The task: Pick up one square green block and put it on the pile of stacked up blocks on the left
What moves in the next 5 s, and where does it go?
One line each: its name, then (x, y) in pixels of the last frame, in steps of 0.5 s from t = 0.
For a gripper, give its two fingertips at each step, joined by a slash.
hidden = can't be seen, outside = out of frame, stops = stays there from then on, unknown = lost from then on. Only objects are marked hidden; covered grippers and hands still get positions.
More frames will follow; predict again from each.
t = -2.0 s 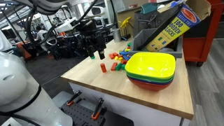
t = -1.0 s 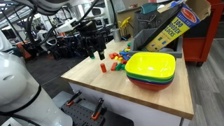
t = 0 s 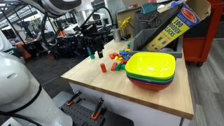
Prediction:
gripper: (102, 57)/(94, 54) (108, 55)/(101, 52) (114, 54)/(107, 52) (118, 54)/(111, 52) (119, 57)/(111, 55) (123, 64)/(115, 61) (126, 66)/(118, 63) (129, 68)/(122, 66) (127, 69)/(124, 68) (124, 69)/(124, 69) (127, 67)/(123, 66)

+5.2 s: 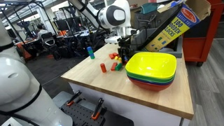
long green block: (119, 67) (119, 67) (119, 67) (119, 67) (119, 67) (118, 67) (113, 67) (109, 67) stops
long red block: (114, 67) (114, 67) (114, 67) (114, 67) (114, 67) (114, 67) (110, 66) (107, 66) stops
gripper: (130, 66)/(124, 63) (131, 65)/(123, 62) (129, 69)/(121, 65) (129, 71)/(121, 68) (129, 69)/(122, 65) (130, 71)/(122, 67) (124, 70)/(118, 65) (109, 70)/(103, 64) (113, 61)/(105, 55) (121, 64)/(112, 59) (122, 70)/(113, 65)

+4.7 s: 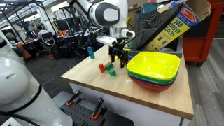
green cube block: (112, 72) (112, 72) (112, 72) (112, 72) (112, 72) (113, 73) (117, 69) (118, 64) (111, 58) (101, 54) (91, 51)
gripper: (122, 68)/(113, 63) (121, 71)/(112, 66) (117, 73)/(109, 68) (116, 73)/(107, 69) (116, 74)/(108, 70) (115, 75)/(111, 73) (120, 71)/(117, 70) (120, 66)/(118, 64) (113, 59)/(111, 58) (102, 55)/(100, 55) (91, 53)/(89, 53)

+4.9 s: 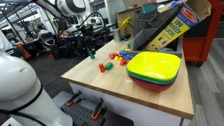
green cube block: (92, 52) (86, 49) (83, 48) (83, 47) (81, 46) (82, 44) (84, 43) (85, 43) (86, 43) stops
gripper: (94, 54)/(92, 54) (85, 50)/(83, 49) (84, 49)/(82, 48) (84, 49)/(83, 48) (82, 47)/(80, 46) (83, 45)/(81, 44) (86, 43)/(83, 43) (87, 43)/(84, 43) (88, 44)/(85, 44) (89, 45)/(86, 45) (89, 46)/(86, 46)

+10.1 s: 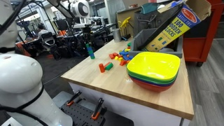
gripper: (90, 46)/(87, 46) (90, 46)/(85, 45) (92, 45)/(85, 44) (92, 45)/(85, 44) (91, 45)/(84, 44) (92, 45)/(85, 45) (92, 45)/(86, 45) (93, 45)/(87, 45) stops

